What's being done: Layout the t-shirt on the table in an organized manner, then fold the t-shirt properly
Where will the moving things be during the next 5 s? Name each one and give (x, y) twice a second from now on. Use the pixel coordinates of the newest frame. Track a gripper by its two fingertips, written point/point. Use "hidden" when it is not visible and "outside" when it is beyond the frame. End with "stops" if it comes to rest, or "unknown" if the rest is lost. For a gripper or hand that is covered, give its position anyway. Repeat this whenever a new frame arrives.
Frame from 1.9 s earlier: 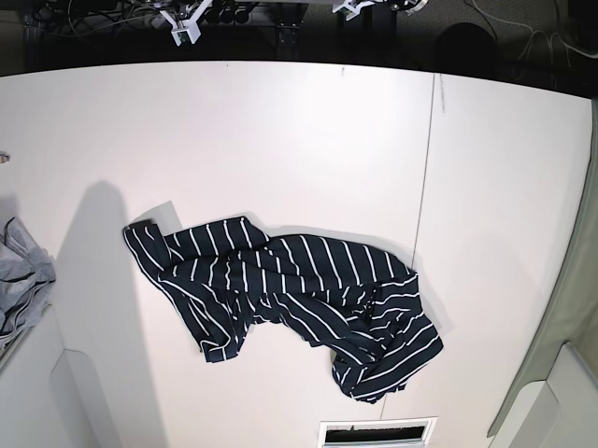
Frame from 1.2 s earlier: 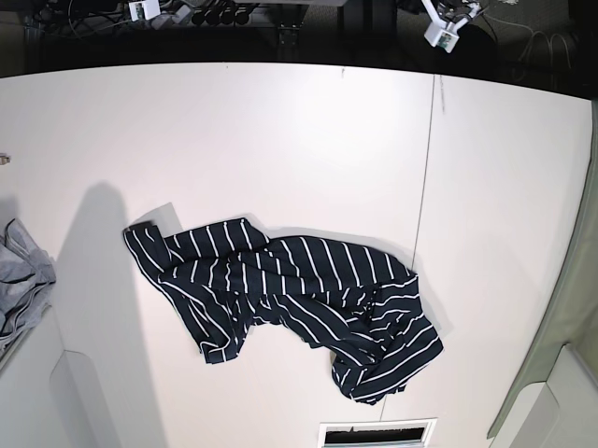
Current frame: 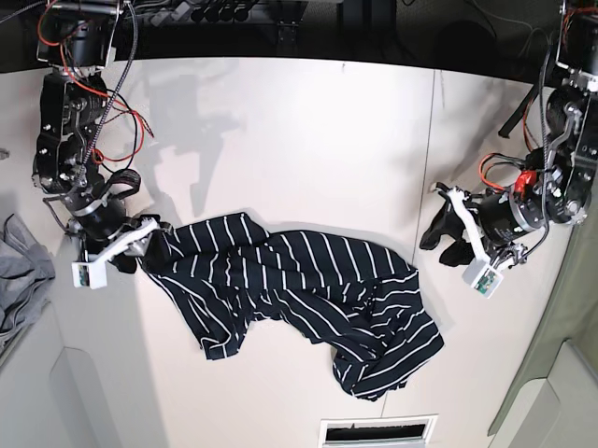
navy white-striped t-shirt: (301, 297) (301, 297) (301, 297) (301, 297) (301, 297) (299, 285) (310, 234) (316, 209) (320, 194) (323, 197) (330, 205)
robot's left gripper: (433, 262)/(411, 246) (397, 277)/(375, 268) (367, 281)/(366, 281) (395, 305)/(395, 304) (404, 284)/(382, 277) (384, 276)/(383, 276) (401, 212)/(400, 211) (443, 246)/(424, 227) (391, 284)/(376, 259) (359, 256)/(355, 229) (371, 280)/(370, 279)
robot's right gripper: (159, 279)/(136, 277) (193, 288)/(174, 285) (197, 290)/(197, 290) (195, 290)/(195, 290) (269, 279)/(236, 299) (259, 278)/(258, 279) (284, 192)/(281, 194) (306, 185)/(276, 205) (304, 241)/(271, 255) (253, 233)/(221, 240) (254, 233)/(222, 239)

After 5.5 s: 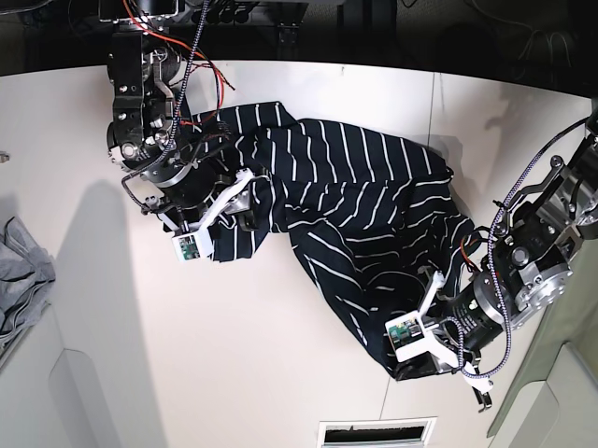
navy white-striped t-shirt: (338, 213) (338, 213) (338, 216) (339, 233) (340, 243) (340, 243) (335, 272) (325, 330) (366, 302) (408, 256) (402, 248)
robot's left gripper: (384, 365)/(383, 363) (381, 363)/(381, 362) (384, 361)/(384, 360) (390, 393)/(390, 392) (378, 412)/(377, 411) (370, 417)/(369, 416) (381, 421)/(381, 420) outside (502, 400)/(501, 399) (540, 257)/(535, 248) (522, 304)/(512, 294)
robot's right gripper: (255, 235)/(223, 241) (285, 300)/(253, 309) (335, 261)/(334, 261) (253, 341)/(253, 341) (312, 331)/(272, 345) (337, 328)/(305, 343) (314, 343)/(312, 344) (255, 419)/(252, 419) (427, 263)/(425, 265) (441, 137)/(423, 167) (360, 269)/(329, 285)

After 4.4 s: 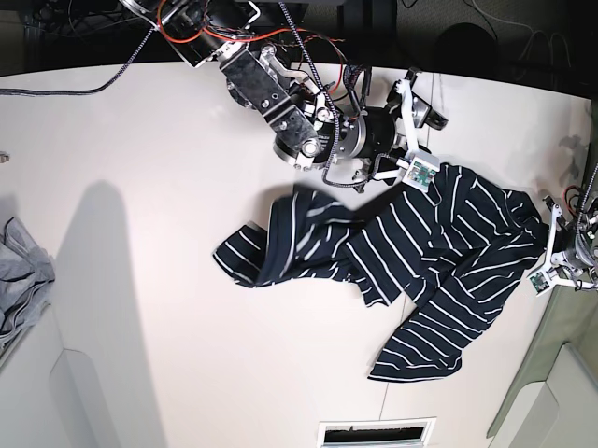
navy white-striped t-shirt: (409, 258) (402, 248) (402, 248) (402, 248) (402, 248) (402, 246) (402, 245) (407, 237) (414, 226) stops
robot's left gripper: (540, 258)/(539, 256) (533, 304)/(522, 293) (461, 245)/(450, 235) (463, 239)/(452, 229) (462, 234)/(451, 224) (462, 234)/(452, 224) (466, 243)/(455, 234) (493, 258)/(482, 249) (439, 246)/(428, 234) (397, 243)/(374, 223) (380, 232)/(379, 230)
robot's right gripper: (445, 139)/(430, 165) (395, 250)/(365, 271) (382, 240)/(353, 256) (379, 236)/(358, 246) (369, 265)/(340, 279) (382, 246)/(359, 259) (393, 227)/(392, 228) (464, 115)/(459, 121) (368, 252)/(336, 268) (259, 266)/(227, 271) (273, 234)/(244, 238)

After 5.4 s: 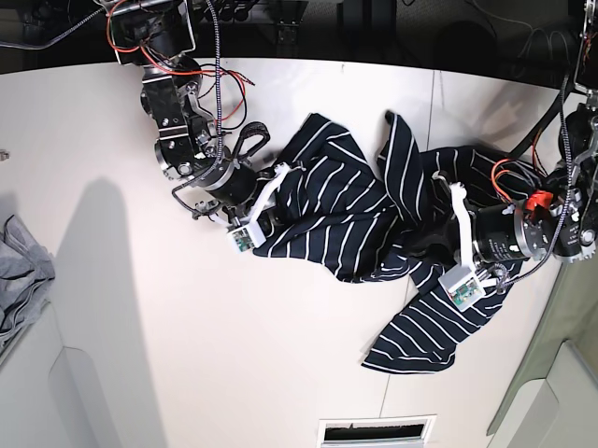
navy white-striped t-shirt: (409, 226) (389, 241) (392, 227) (397, 222) (397, 222) (397, 221) (394, 218) (392, 215) (386, 212) (381, 209) (356, 230)
robot's left gripper: (399, 249)/(398, 246) (416, 203)/(415, 201) (419, 133)/(416, 124) (419, 154)/(409, 125) (423, 158)/(410, 122) (426, 174)/(413, 137) (428, 188)/(414, 152) (422, 194)/(408, 157) (416, 193)/(402, 156) stops
robot's right gripper: (288, 233)/(285, 234) (229, 341)/(227, 342) (201, 349)/(170, 349) (248, 298)/(221, 294) (268, 278)/(240, 273) (262, 330)/(261, 330) (310, 217)/(309, 217) (278, 203)/(253, 211) (262, 335)/(237, 336) (277, 293)/(275, 293) (239, 404)/(238, 404)

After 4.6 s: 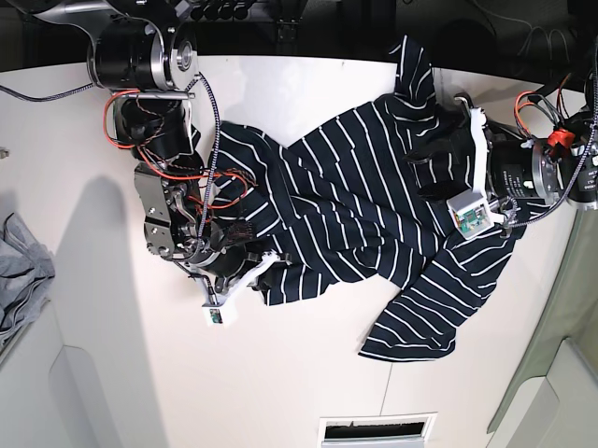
navy white-striped t-shirt: (381, 209) (349, 235) (349, 235) (349, 235) (339, 233) (329, 231) (324, 224) stops
robot's left gripper: (413, 193)/(399, 156) (415, 191)/(401, 154) (422, 193)/(408, 156) (418, 191)/(404, 155) (417, 191)/(403, 155) (415, 208)/(401, 171) (455, 292)/(432, 264) (445, 267)/(420, 244) (434, 265)/(407, 242) (436, 265)/(411, 242) (449, 287)/(428, 270)
robot's right gripper: (277, 298)/(276, 298) (229, 423)/(212, 423) (269, 304)/(234, 304) (244, 261)/(204, 263) (211, 252)/(210, 252) (101, 223)/(100, 223) (141, 232)/(116, 224) (262, 241)/(229, 242) (276, 233)/(245, 234) stops

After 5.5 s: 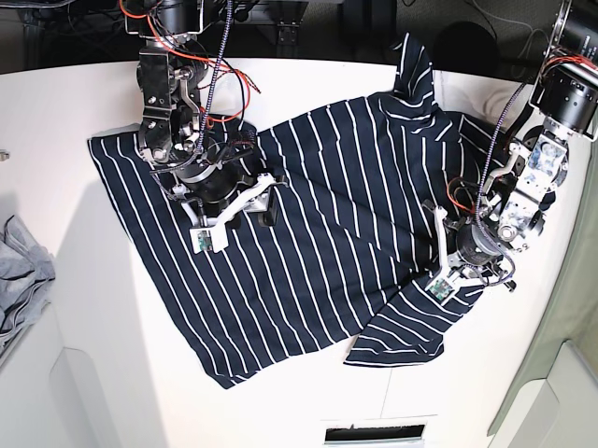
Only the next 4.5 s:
navy white-striped t-shirt: (324, 224) (334, 229) (334, 229) (334, 229) (324, 228) (309, 222) (308, 220) (308, 218) (302, 217) (297, 207)
robot's left gripper: (431, 269)/(430, 268) (526, 344)/(525, 343) (554, 299)/(536, 291) (503, 176)/(503, 175) (505, 142)/(504, 141) (515, 115)/(515, 114) (489, 151)/(489, 149) (447, 136)/(446, 135) (338, 95)/(338, 94) (249, 90)/(248, 89)
robot's right gripper: (276, 233)/(245, 234) (254, 223)/(232, 225) (237, 220)/(218, 222) (221, 241)/(220, 241) (197, 213)/(196, 213) (160, 246)/(159, 246) (240, 238)/(239, 238) (192, 197)/(191, 197) (198, 271)/(198, 271) (265, 304)/(264, 304)

